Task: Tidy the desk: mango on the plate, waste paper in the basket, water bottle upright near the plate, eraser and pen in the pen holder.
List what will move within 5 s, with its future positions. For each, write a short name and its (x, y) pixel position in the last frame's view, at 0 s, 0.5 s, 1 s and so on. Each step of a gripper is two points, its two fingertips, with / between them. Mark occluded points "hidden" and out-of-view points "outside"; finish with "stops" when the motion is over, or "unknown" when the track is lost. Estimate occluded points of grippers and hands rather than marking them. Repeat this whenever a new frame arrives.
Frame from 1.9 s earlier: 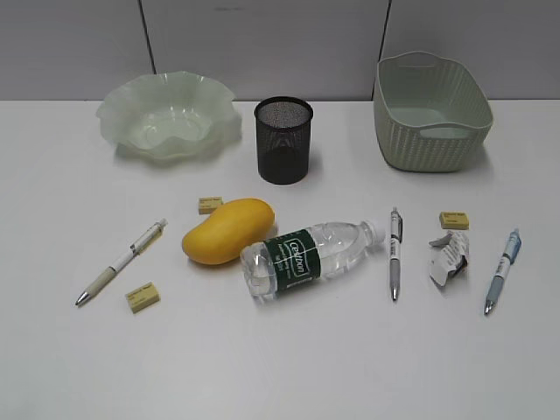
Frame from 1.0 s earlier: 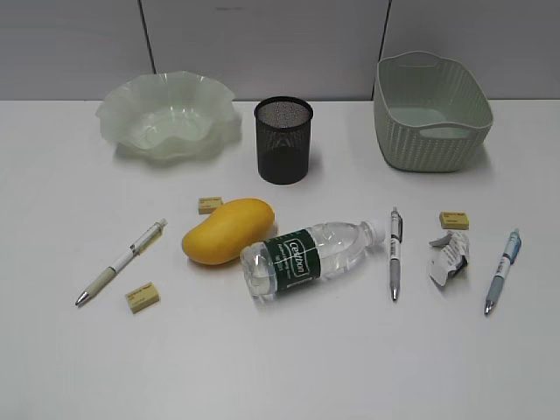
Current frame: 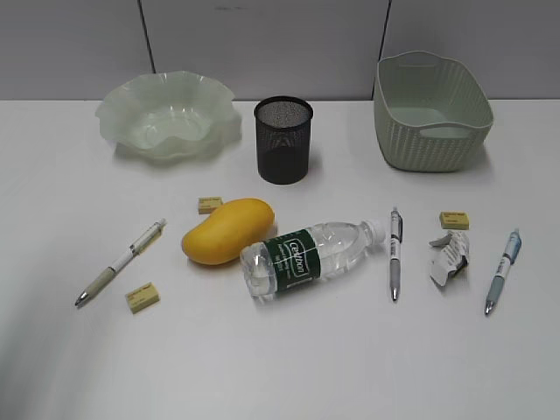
yellow mango: (228, 231) (228, 231) (228, 231) (228, 231) (228, 231) (228, 231) (228, 230) (228, 213) (213, 159) (161, 89) (148, 77)
robot's left gripper: outside (30, 106)/(75, 116) (147, 161)/(180, 185) (180, 198)/(212, 227) (190, 205)/(221, 236) (196, 219)/(227, 247) (199, 234)/(229, 261) (201, 237)/(226, 259) (198, 146)/(226, 166) (120, 63)/(154, 75) (138, 96)/(170, 102)

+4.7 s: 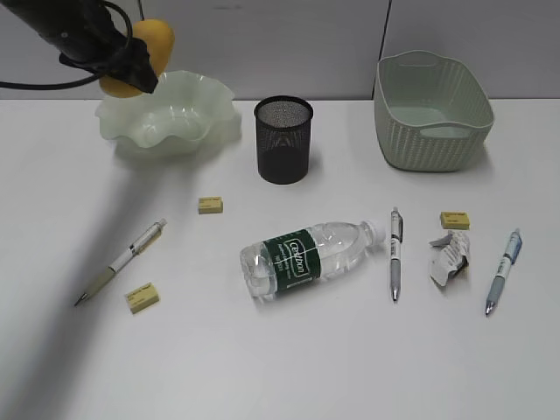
yellow mango: (137, 58) (156, 92) (173, 122) stops
robot's left gripper: (117, 75)/(150, 84) (146, 106)/(177, 110) (146, 115)/(181, 119) (140, 86)/(174, 89) (94, 104)/(129, 104) (21, 81)/(62, 81) outside outside stops

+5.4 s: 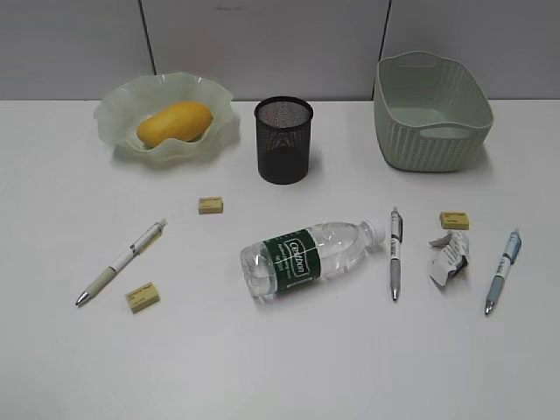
crumpled white paper: (450, 257) (450, 257) (450, 257) (450, 257) (450, 257) (450, 256) (454, 231) (450, 137) (452, 57) (441, 78) (422, 122)
robot's right gripper: outside outside (555, 190)/outside (477, 237)/(521, 246) (454, 238)/(494, 245) (437, 255)/(473, 262) (455, 249)/(461, 250) (449, 146)/(455, 147) (454, 46)/(460, 46) (436, 75)/(441, 75) (409, 96)/(451, 93)

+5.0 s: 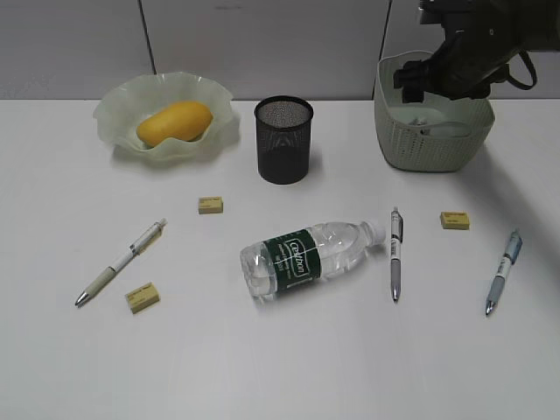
robot's right gripper: (408, 96)/(451, 93) (436, 73)/(481, 70) (462, 106)/(511, 100) (503, 90)/(558, 85) outside outside outside outside stops

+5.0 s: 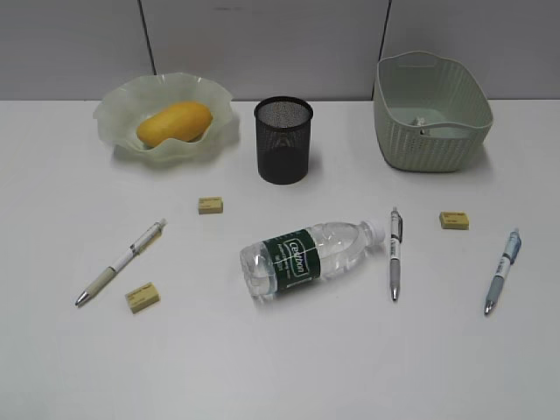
clear water bottle with green label: (311, 257) (311, 257) (311, 257) (311, 257) (311, 257) (311, 257) (311, 257) (311, 257) (311, 257) (310, 253) (310, 245)
robot's left gripper: outside outside outside (76, 102)/(127, 120) (200, 128)/(245, 153) (282, 161)/(318, 193) (312, 201)/(343, 234) (307, 214)/(336, 249) (304, 227)/(332, 262) (299, 234)/(324, 269) (294, 250)/(314, 278)

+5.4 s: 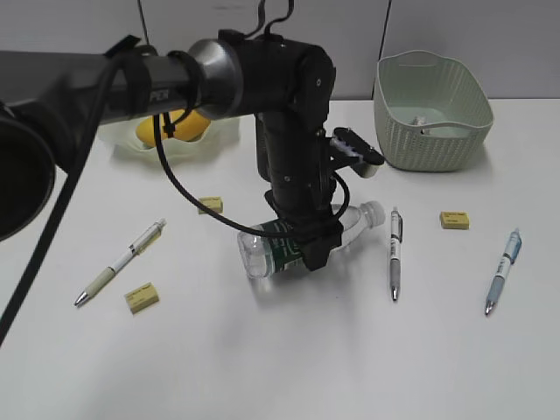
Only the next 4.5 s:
clear water bottle with green label: (309, 238) (295, 160) (215, 132) (102, 121) (32, 82) (4, 74) (9, 72) (42, 114) (73, 140) (91, 144)
robot's left gripper: (297, 238)/(315, 265) (285, 164)/(311, 184) (214, 138)/(244, 152) (102, 130)/(140, 141) (26, 83)/(72, 90) outside/(25, 56) outside/(34, 64) (31, 103)/(75, 104) (68, 140)/(107, 141) (85, 147)/(121, 147)

